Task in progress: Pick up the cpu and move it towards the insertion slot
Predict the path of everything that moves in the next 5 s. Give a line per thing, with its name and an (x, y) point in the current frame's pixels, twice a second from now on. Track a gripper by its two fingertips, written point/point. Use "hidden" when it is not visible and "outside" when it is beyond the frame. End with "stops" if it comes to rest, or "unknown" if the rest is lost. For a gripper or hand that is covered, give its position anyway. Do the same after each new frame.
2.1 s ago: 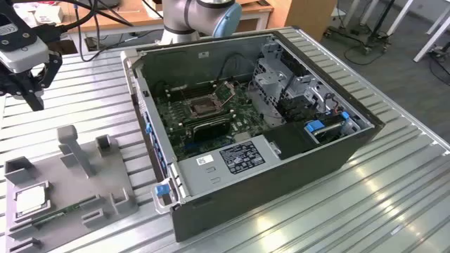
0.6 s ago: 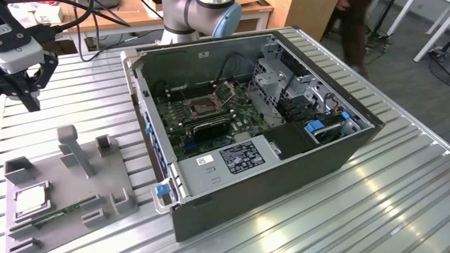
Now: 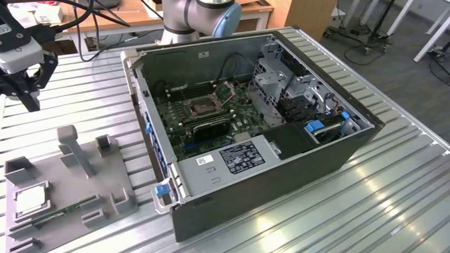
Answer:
black two-finger robot gripper: (31, 111)/(37, 110) (30, 111)/(38, 110) (30, 111)/(38, 110) (30, 111)/(38, 110) (30, 111)/(38, 110) (28, 112)/(36, 110) (20, 115)/(26, 114) (11, 119)/(17, 117) (3, 122)/(7, 120) (0, 126)/(3, 124) (0, 132)/(3, 130)

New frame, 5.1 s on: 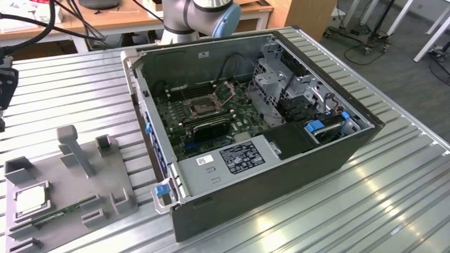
black two-finger robot gripper: (0, 133)/(3, 131) (0, 137)/(3, 135) (0, 141)/(4, 139) (0, 144)/(5, 142) (0, 147)/(6, 145) (0, 151)/(6, 149) (0, 156)/(7, 153) (0, 160)/(9, 157) (1, 164)/(10, 161) (2, 168)/(11, 165) (4, 172)/(12, 169)

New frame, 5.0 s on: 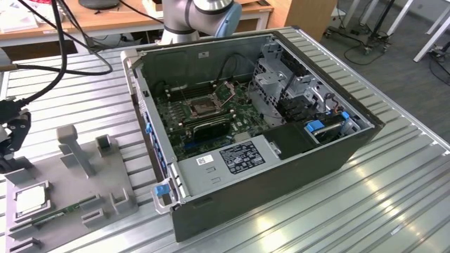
black two-finger robot gripper: (4, 172)/(12, 169) (4, 174)/(12, 171) (5, 175)/(13, 172) (6, 176)/(15, 174) (8, 178)/(16, 175) (8, 179)/(17, 176) (8, 179)/(17, 176) (11, 180)/(19, 177) (13, 182)/(21, 179) (15, 184)/(23, 181) (15, 186)/(24, 183)

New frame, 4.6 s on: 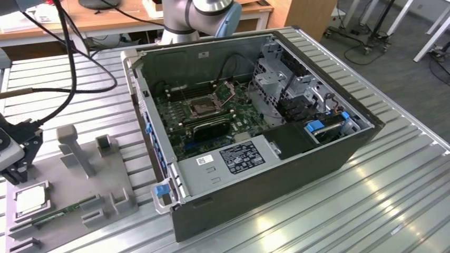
black two-finger robot gripper: (15, 184)/(24, 181) (15, 187)/(23, 184) (15, 189)/(24, 186) (16, 190)/(25, 188) (17, 192)/(25, 189) (17, 193)/(26, 190) (18, 195)/(26, 192) (18, 196)/(27, 193) (20, 197)/(28, 194) (21, 198)/(30, 195) (23, 199)/(32, 196)

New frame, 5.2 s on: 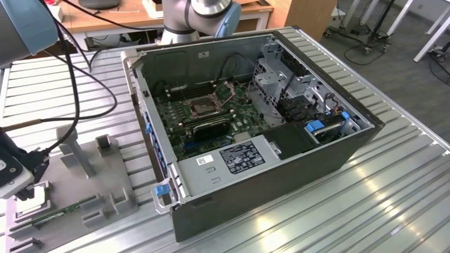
black two-finger robot gripper: (24, 200)/(32, 197) (25, 201)/(33, 198) (25, 201)/(33, 198) (24, 201)/(33, 198) (23, 200)/(32, 197) (23, 200)/(32, 197) (23, 200)/(32, 197) (20, 202)/(34, 197) (13, 204)/(40, 195) (5, 205)/(46, 191) (3, 206)/(49, 189)

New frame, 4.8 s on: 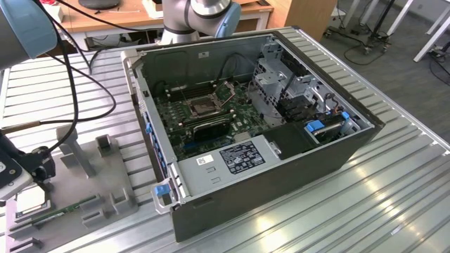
black two-finger robot gripper: (2, 205)/(49, 189) (3, 206)/(49, 190) (5, 207)/(49, 192) (7, 208)/(49, 193) (8, 208)/(50, 194) stops

